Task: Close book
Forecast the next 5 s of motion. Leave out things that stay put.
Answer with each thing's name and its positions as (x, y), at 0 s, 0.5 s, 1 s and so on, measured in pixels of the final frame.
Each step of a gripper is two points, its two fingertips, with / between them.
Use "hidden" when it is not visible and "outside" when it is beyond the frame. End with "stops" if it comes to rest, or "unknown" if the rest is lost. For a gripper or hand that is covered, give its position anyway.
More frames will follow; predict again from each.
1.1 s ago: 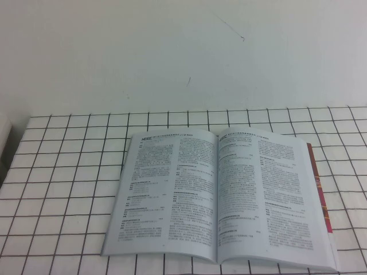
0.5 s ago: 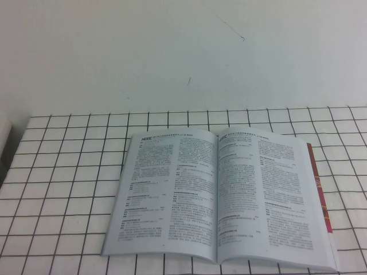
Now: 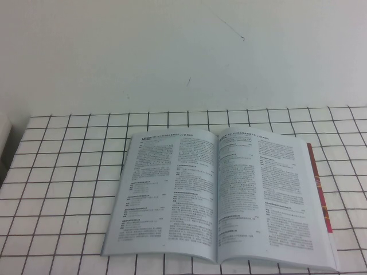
white paperback catalogue book: (218, 198) (218, 198) (218, 198) (218, 198) (218, 198) (218, 198) (219, 197) (226, 196) (243, 194) (260, 191) (272, 192)
left gripper: outside (1, 270)/(6, 270) outside outside (2, 198)/(5, 201) (34, 194)/(37, 197) (88, 187)/(89, 192) (134, 176)/(133, 182) (165, 159)/(164, 166) (196, 143)/(194, 150) (183, 133)/(182, 151)
right gripper: outside outside outside outside outside outside outside (249, 190)/(254, 195) (266, 177)/(272, 183) (284, 164)/(290, 170) (295, 156)/(301, 162)

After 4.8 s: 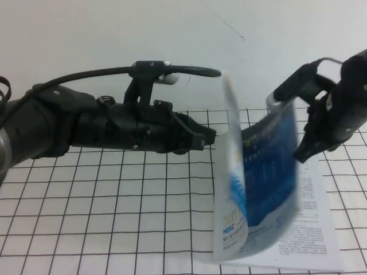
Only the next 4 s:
white paperback catalogue book: (270, 190) (275, 196) (278, 201) stops
left gripper: (215, 133)/(213, 140) (135, 132)/(135, 167) (61, 157)/(64, 189) (20, 194)/(29, 198) outside outside outside outside outside

